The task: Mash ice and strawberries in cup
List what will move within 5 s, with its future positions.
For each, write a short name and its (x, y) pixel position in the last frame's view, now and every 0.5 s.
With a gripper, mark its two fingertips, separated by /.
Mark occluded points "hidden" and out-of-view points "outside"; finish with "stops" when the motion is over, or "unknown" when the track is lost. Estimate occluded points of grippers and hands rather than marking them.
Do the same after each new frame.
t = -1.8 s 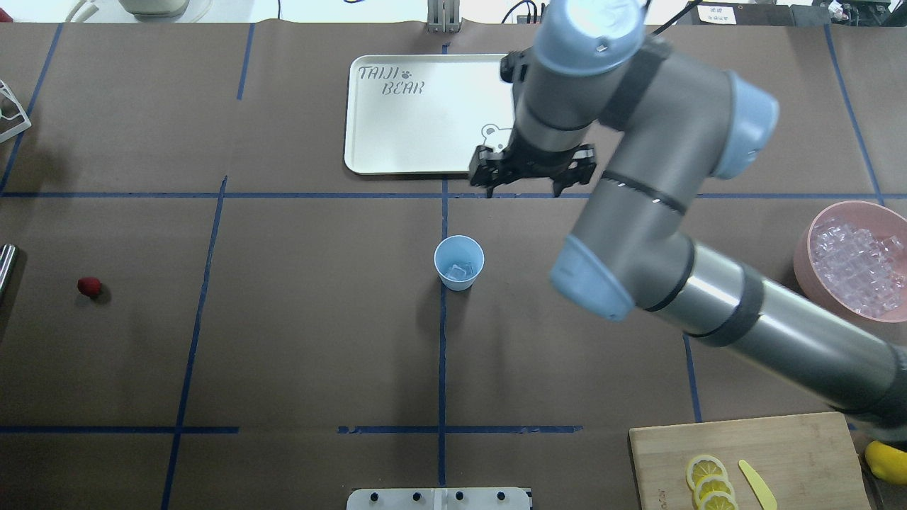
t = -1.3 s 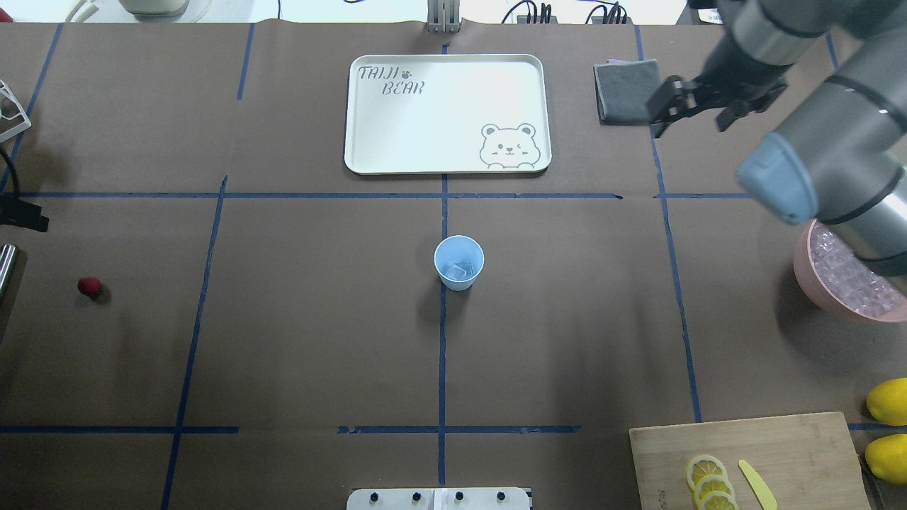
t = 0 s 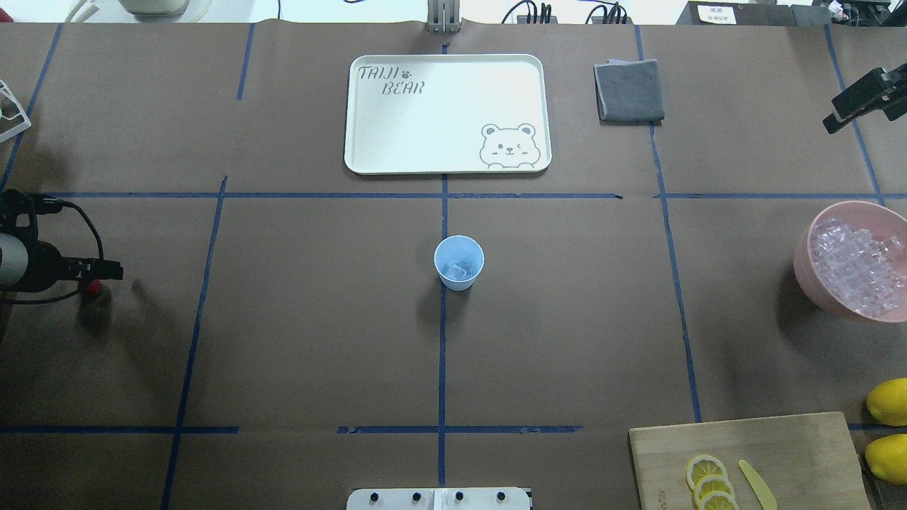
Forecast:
red strawberry: (91, 288) (91, 288) hidden hidden hidden hidden hidden (231, 227) (335, 224) (383, 235) (424, 249)
robot's left gripper: (73, 272)/(123, 272) (61, 281)/(113, 282) (65, 286)/(112, 287) (71, 287)/(112, 287) (83, 286)/(107, 287) (89, 282)/(106, 283) (114, 266)/(133, 266) (223, 225)/(244, 223) (365, 231)/(386, 226) (439, 249)/(460, 244) (455, 252)/(475, 247)
robot's right gripper: (828, 128)/(884, 116) (829, 127)/(884, 115) (828, 128)/(884, 116) (828, 127)/(883, 116) (828, 128)/(883, 116) (831, 129)/(886, 118) (869, 143)/outside outside outside stops

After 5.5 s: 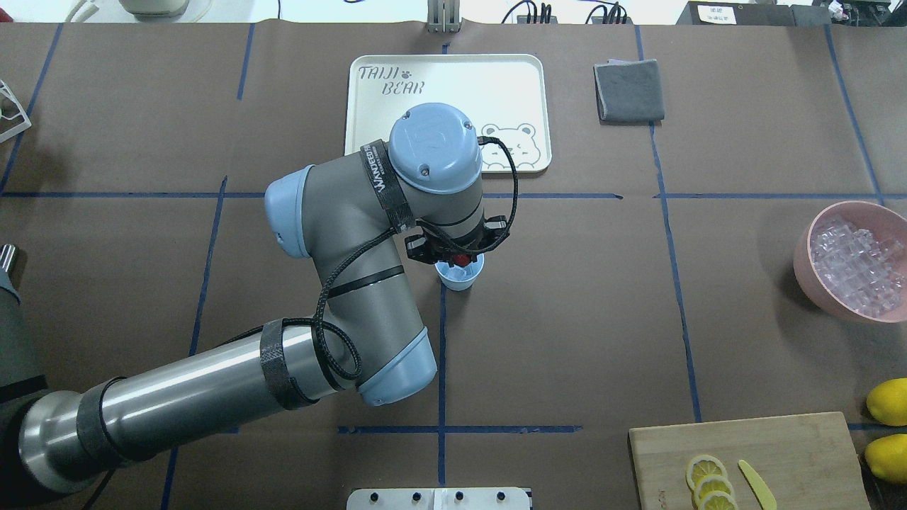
robot's left gripper: (456, 261)/(475, 257) (447, 264)/(482, 257) (424, 254)/(483, 244) (288, 225)/(350, 227) (118, 224)/(186, 230) outside/(58, 238) outside/(21, 249) outside/(13, 255) outside/(21, 243) outside/(34, 255) outside/(32, 266)

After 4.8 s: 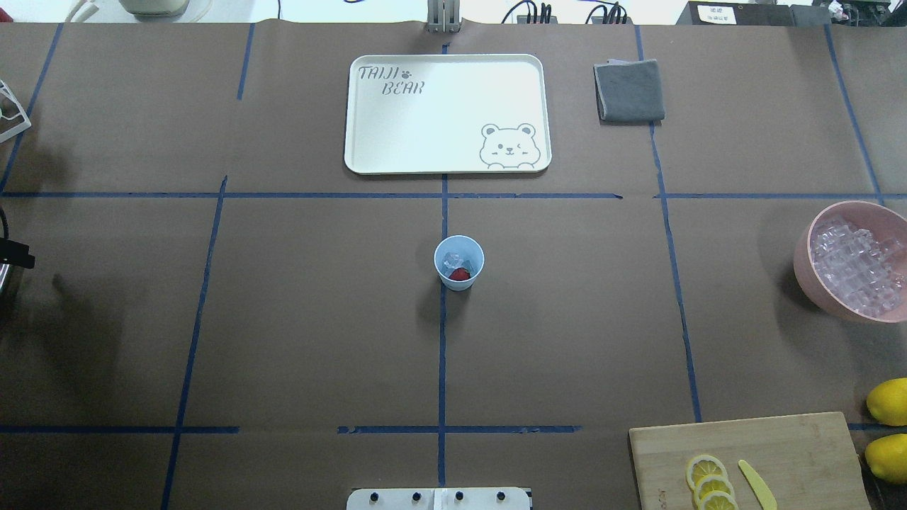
steel muddler with black tip: (1, 283) (1, 283) (1, 283) (1, 283) (1, 283) (3, 290) (20, 270) (107, 191) (232, 154) (321, 124) (373, 125)
robot's left gripper: outside/(35, 262) outside/(28, 270) outside/(28, 272) outside/(32, 273) outside/(31, 275) (11, 273)/(27, 273) (30, 243)/(45, 243) (107, 150)/(122, 153) (242, 116)/(258, 122) (326, 77)/(344, 84) (369, 77)/(387, 85)

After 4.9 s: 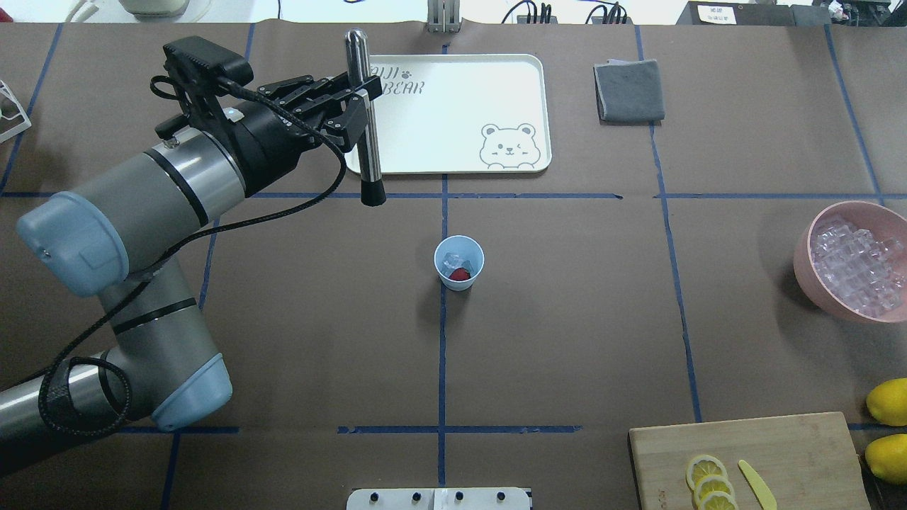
steel muddler with black tip: (364, 119) (407, 147) (432, 165) (455, 183) (457, 196) (454, 202) (454, 212) (455, 222) (455, 220) (443, 185) (404, 128)
robot's left gripper: (362, 73)/(379, 80) (405, 106)/(424, 116) (437, 124)/(455, 134) (459, 148)/(476, 158) (460, 162)/(477, 172) (457, 168)/(474, 178) (457, 183)/(472, 193) (458, 195)/(474, 204) (459, 189)/(475, 199) (444, 150)/(461, 161) (403, 83)/(419, 93)

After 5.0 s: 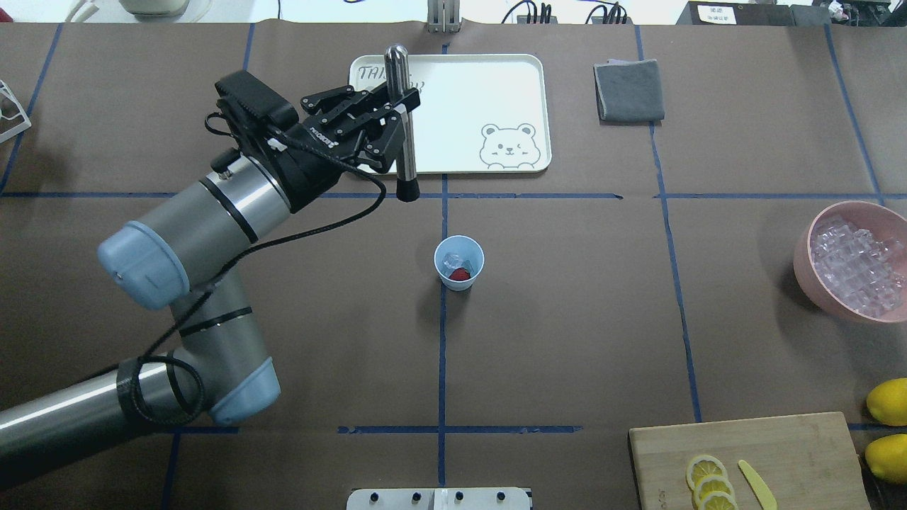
steel muddler with black tip: (401, 123) (330, 126) (244, 151) (144, 178) (53, 223) (2, 251) (2, 261) (1, 269) (0, 263) (1, 269) (1, 272)
robot's left gripper: (398, 80)/(414, 90) (326, 83)/(341, 85) (269, 131)/(283, 128) (140, 148)/(156, 142) (47, 200)/(64, 199) outside/(18, 227) (6, 243)/(25, 245) (3, 252)/(21, 254) outside/(12, 262) outside/(19, 263) outside/(22, 252)

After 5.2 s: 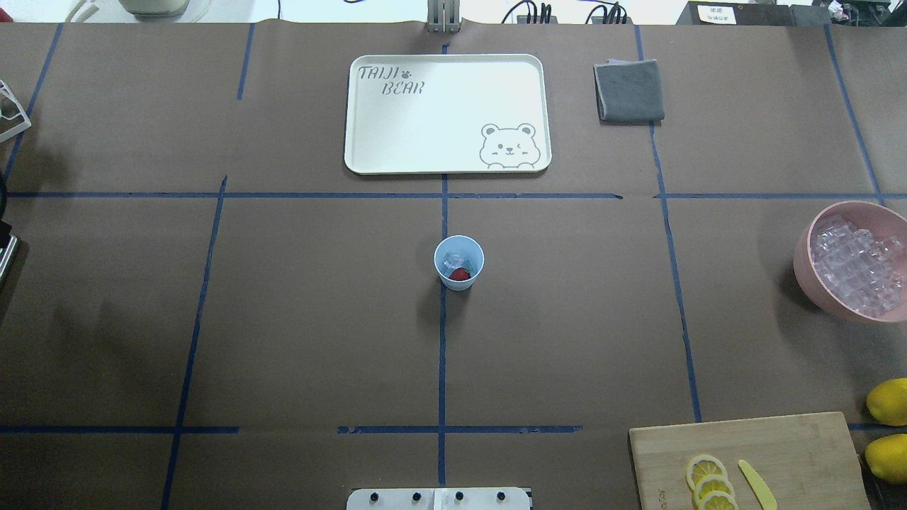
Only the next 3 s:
robot's left gripper: outside/(3, 240) outside outside outside outside stops

